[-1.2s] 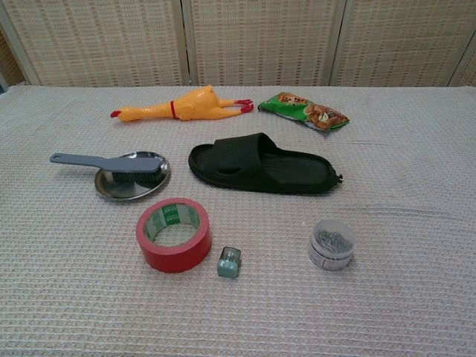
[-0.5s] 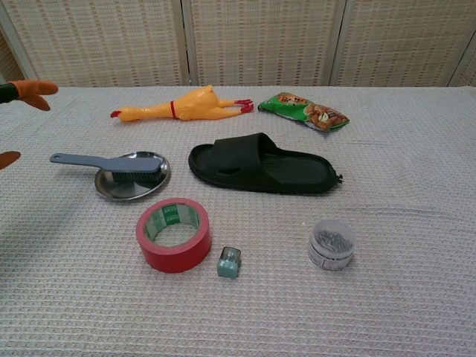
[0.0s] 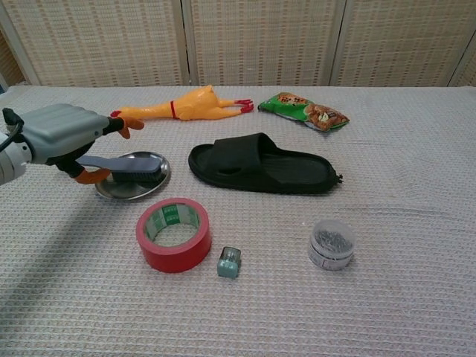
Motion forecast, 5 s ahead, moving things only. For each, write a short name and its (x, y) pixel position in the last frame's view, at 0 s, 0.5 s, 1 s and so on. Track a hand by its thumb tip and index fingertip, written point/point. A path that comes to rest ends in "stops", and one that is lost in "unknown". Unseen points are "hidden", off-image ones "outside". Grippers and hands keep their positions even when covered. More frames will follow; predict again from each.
grey-blue shoe brush: (114, 165) (114, 165) (111, 166) (110, 166) (112, 159) (124, 142) (156, 128) (193, 132) (222, 134) (210, 136) (233, 141)
left robot hand: (109, 172)/(142, 126) (121, 177)/(147, 147) (124, 177)/(143, 158) (123, 176)/(141, 158) (126, 169)/(142, 151) (138, 150)/(154, 131) (170, 136)/(184, 116) (207, 140)/(219, 120) (236, 143)/(248, 123) (222, 146)/(235, 126) (251, 160)/(265, 141)
right robot hand: outside outside outside outside outside outside (402, 178)/(345, 147) (370, 196)/(320, 174) (370, 198)/(321, 176) (373, 197)/(323, 176) (376, 197)/(325, 174)

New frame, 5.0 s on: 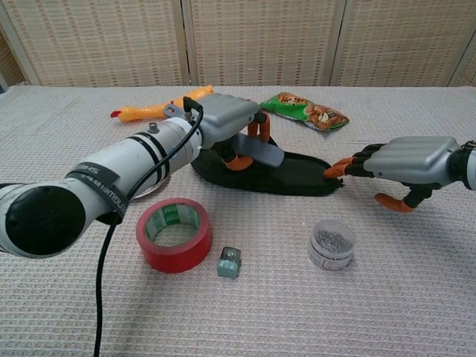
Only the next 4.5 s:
grey-blue shoe brush: (233, 141) (216, 141) (201, 141) (215, 144) (192, 141) (154, 133) (130, 145) (111, 161) (113, 162) (119, 165)
left robot hand: (251, 160)/(265, 141) (231, 153)/(242, 129) (217, 151)/(227, 127) (231, 155)/(242, 130) (213, 150)/(222, 124) (172, 146)/(185, 120) (147, 160)/(162, 135) (128, 178)/(145, 154) (129, 182)/(157, 154) (111, 170)/(145, 126)
right robot hand: (376, 197)/(325, 174) (379, 193)/(326, 169) (381, 191)/(327, 167) (381, 192)/(328, 170) (382, 185)/(329, 162) (408, 142)/(349, 99) (425, 131)/(360, 82) (440, 131)/(368, 79) (446, 129)/(374, 77) (465, 111)/(424, 56)

